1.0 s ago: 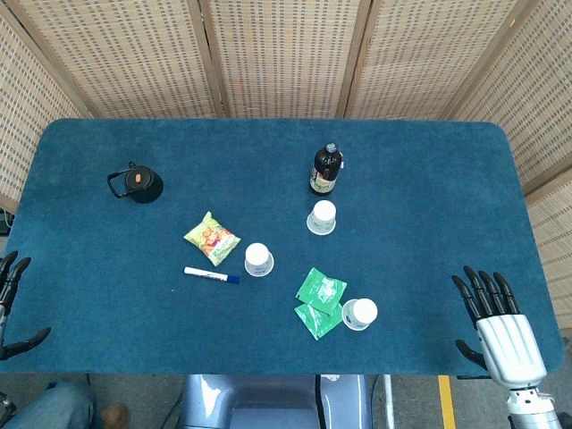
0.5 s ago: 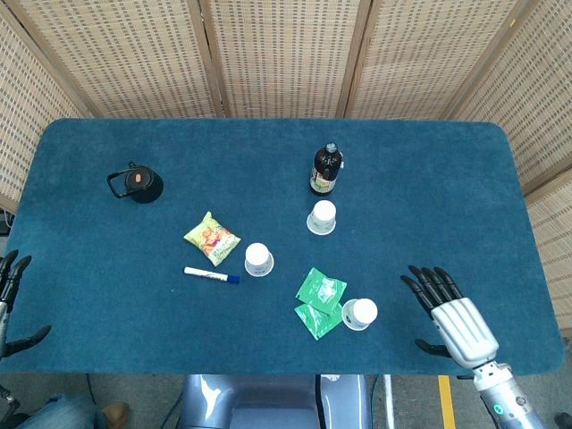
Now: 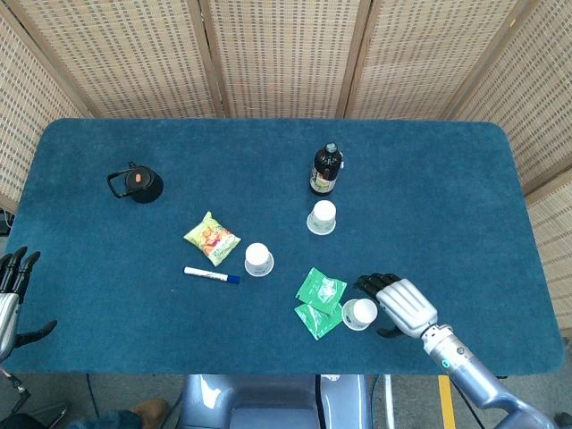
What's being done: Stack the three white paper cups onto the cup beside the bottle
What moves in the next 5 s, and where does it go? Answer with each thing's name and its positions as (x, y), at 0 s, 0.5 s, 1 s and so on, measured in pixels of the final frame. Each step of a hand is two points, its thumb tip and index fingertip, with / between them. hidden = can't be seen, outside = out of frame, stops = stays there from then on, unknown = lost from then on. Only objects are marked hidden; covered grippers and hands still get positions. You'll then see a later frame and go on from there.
white paper cup: (359, 314) (358, 314) (353, 302) (336, 252) (326, 218) (324, 210) (326, 214) (327, 213) (327, 213) (323, 215) (323, 215)
left robot hand: (56, 321)/(39, 252) (57, 323)/(41, 253) (56, 321)/(40, 252) (53, 314)/(36, 246) (52, 309)/(33, 242) (52, 308)/(32, 241) (53, 308)/(34, 241) (55, 308)/(37, 241) (55, 308)/(36, 241) (54, 308)/(36, 241) (63, 304)/(48, 238)
right robot hand: (378, 331)/(354, 286) (364, 324)/(349, 294) (358, 311)/(345, 286) (341, 264)/(329, 238) (327, 228)/(316, 201) (328, 223)/(307, 178) (352, 227)/(328, 169) (377, 235)/(357, 191) (363, 232)/(346, 205) (351, 227)/(334, 195) (377, 243)/(354, 186)

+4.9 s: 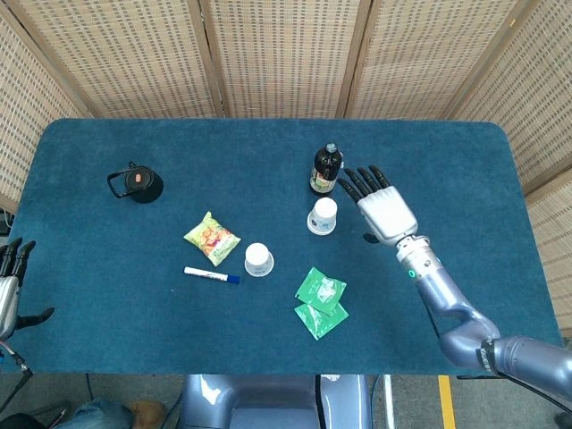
white paper cup: (258, 259) (258, 259) (258, 259) (258, 259) (265, 253) (291, 227) (320, 204) (322, 209) stops
left robot hand: (54, 308)/(35, 241) (100, 288)/(102, 223) (184, 276)/(207, 226) (236, 270)/(266, 233) (256, 262)/(280, 233) (281, 236)/(304, 206) (311, 213)/(334, 180) (321, 212)/(348, 168) (318, 210)/(349, 155) (248, 214)/(267, 151) (161, 225)/(160, 158)
right robot hand: (364, 236)/(338, 180) (433, 273)/(421, 212) (447, 297)/(442, 235) (457, 304)/(456, 242) (461, 301)/(464, 238) (463, 300)/(469, 236) (470, 297)/(478, 233) (472, 296)/(482, 232) (473, 297)/(483, 233) (470, 298)/(479, 235) (469, 299)/(476, 236)

